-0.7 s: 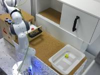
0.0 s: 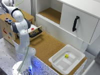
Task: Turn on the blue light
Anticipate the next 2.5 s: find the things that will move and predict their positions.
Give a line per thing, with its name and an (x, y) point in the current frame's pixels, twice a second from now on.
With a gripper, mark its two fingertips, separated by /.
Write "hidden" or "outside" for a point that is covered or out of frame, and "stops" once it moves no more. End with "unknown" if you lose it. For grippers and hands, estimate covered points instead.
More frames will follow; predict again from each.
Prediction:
gripper: (11, 15)/(6, 15) (10, 15)/(9, 15) (10, 17)/(10, 17) (10, 18)/(10, 18) (11, 15)/(11, 15) (15, 15)/(10, 15)

